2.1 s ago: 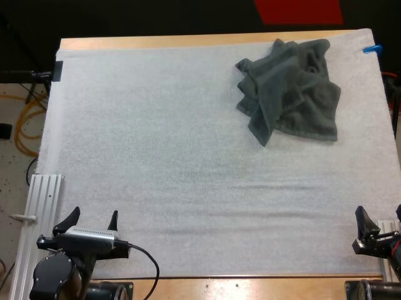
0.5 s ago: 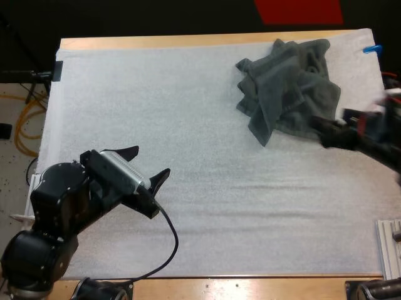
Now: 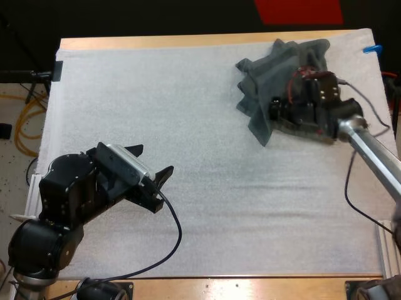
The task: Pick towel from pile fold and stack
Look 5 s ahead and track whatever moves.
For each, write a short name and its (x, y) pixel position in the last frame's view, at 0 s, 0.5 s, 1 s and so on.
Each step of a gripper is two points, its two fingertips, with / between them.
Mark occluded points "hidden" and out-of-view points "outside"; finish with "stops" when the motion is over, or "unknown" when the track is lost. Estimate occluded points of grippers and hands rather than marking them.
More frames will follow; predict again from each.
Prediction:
dark gray towel: (273, 88) (276, 84) (288, 69) (316, 116) (254, 186) (235, 193) (233, 193) (236, 186) (240, 175) (311, 127) (265, 148)
robot's left gripper: (144, 151)/(172, 167) (144, 151)/(172, 167) (144, 142)/(170, 158) (133, 168)/(159, 185) stops
robot's right gripper: (270, 109)/(297, 103) (274, 101)/(276, 100) (308, 48)/(309, 47) (316, 107)/(317, 107) (220, 183)/(222, 181) (178, 183)/(194, 165) (249, 183)/(267, 166) (258, 194)/(272, 181) (273, 161)/(274, 160) (315, 115)/(316, 115) (208, 194)/(208, 194)

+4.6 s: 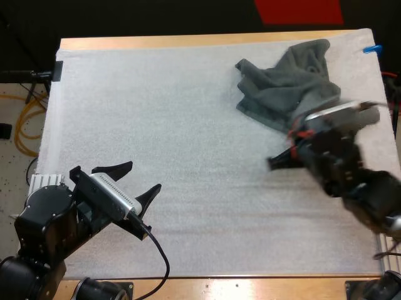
dark gray towel: (329, 116) (249, 156) (195, 182) (186, 186) (186, 186) (190, 185) (206, 184) (213, 187) (213, 187) (217, 187) (223, 186)
robot's left gripper: (133, 168)/(159, 185) (133, 168)/(159, 185) (133, 168)/(159, 185) (133, 168)/(159, 185) (130, 166)/(157, 184) (133, 164)/(159, 181) (171, 171)/(192, 191) (210, 171)/(229, 187) (211, 188)/(224, 198) (212, 195)/(221, 202) (215, 191)/(215, 192)
robot's right gripper: (293, 128)/(294, 127) (193, 192)/(194, 192) (142, 168)/(151, 154) (195, 172)/(207, 151) (247, 194)/(260, 180) (236, 191)/(240, 188) (278, 195)/(278, 195) (282, 201)/(282, 201) (281, 200)/(282, 200) (281, 200)/(282, 200) (282, 192)/(282, 192)

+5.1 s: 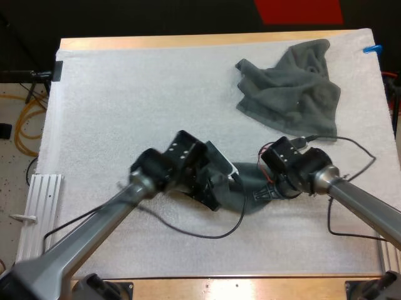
dark gray towel: (224, 186) (229, 200) (234, 214) (239, 227) (239, 194) (237, 181) stops
robot's left gripper: (216, 185)/(216, 185) (202, 169)/(202, 170) (187, 198)/(188, 199) (176, 211)/(176, 211) (186, 158)/(186, 158) (189, 136)/(195, 136) (180, 106)/(206, 114) (152, 147)/(181, 158) (148, 186)/(176, 195) (151, 193)/(178, 202) (151, 193)/(178, 202)
robot's right gripper: (283, 187)/(284, 187) (294, 164)/(295, 164) (288, 202)/(288, 202) (288, 209)/(288, 209) (278, 154)/(278, 154) (270, 126)/(283, 128) (278, 93)/(304, 90) (301, 150)/(329, 145) (287, 213)/(313, 205) (274, 172)/(275, 172) (261, 158)/(261, 157)

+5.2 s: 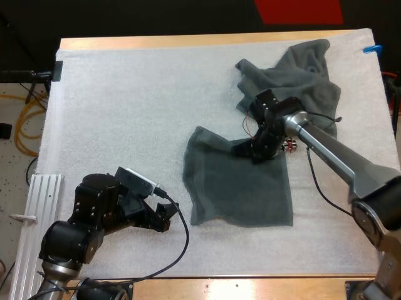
dark gray towel: (237, 180) (237, 177) (237, 173) (237, 171) (237, 171) (237, 171) (239, 173) (244, 179) (246, 182) stops
robot's left gripper: (151, 193)/(178, 202) (151, 193)/(178, 202) (151, 193)/(178, 202) (151, 192)/(178, 201) (151, 192)/(178, 201) (151, 192)/(178, 201) (151, 192)/(178, 201) (158, 195)/(184, 207) (185, 216)/(209, 236) (207, 229)/(223, 246) (208, 230)/(219, 241)
robot's right gripper: (258, 157)/(258, 157) (254, 143)/(254, 143) (262, 75)/(262, 74) (273, 82)/(303, 72) (302, 165)/(331, 159) (290, 215)/(314, 216) (276, 215)/(297, 219) (294, 217)/(294, 217) (311, 221)/(312, 221) stops

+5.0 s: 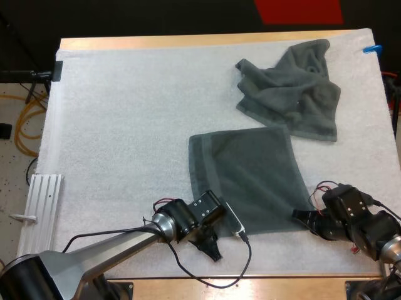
dark gray towel: (246, 182) (246, 187) (243, 180) (241, 173) (241, 172) (240, 171) (240, 171) (240, 171) (240, 171) (251, 172) (277, 175)
robot's left gripper: (208, 230)/(219, 241) (201, 233)/(202, 234) (203, 212)/(204, 212) (198, 182)/(199, 183) (194, 169)/(195, 169) (185, 142)/(212, 151) (159, 145)/(190, 151) (160, 169)/(188, 172) stops
robot's right gripper: (312, 221)/(312, 221) (307, 222)/(308, 222) (292, 207)/(292, 207) (292, 169)/(292, 169) (288, 159)/(289, 160) (273, 121)/(294, 124) (288, 127)/(318, 119) (301, 165)/(333, 156) (291, 154)/(314, 153) (264, 167)/(283, 164) (313, 175)/(314, 174)

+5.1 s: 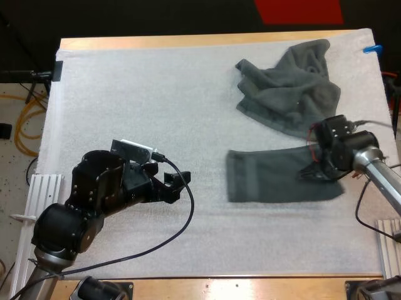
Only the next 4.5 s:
dark gray towel: (283, 175) (293, 173) (284, 172) (283, 172) (283, 172) (283, 172) (283, 172) (284, 172) (286, 172) (275, 170)
robot's left gripper: (162, 169)/(190, 172) (162, 169)/(190, 172) (162, 169)/(190, 172) (167, 164)/(195, 166) (232, 166)/(257, 163) (244, 188)/(268, 179) (255, 185)/(276, 174) (259, 183)/(281, 170) (274, 185)/(297, 172) (280, 180)/(281, 179)
robot's right gripper: (328, 172)/(329, 171) (320, 164)/(321, 164) (271, 169)/(277, 168) (261, 168)/(284, 160) (316, 177)/(349, 164) (347, 204)/(384, 192) stops

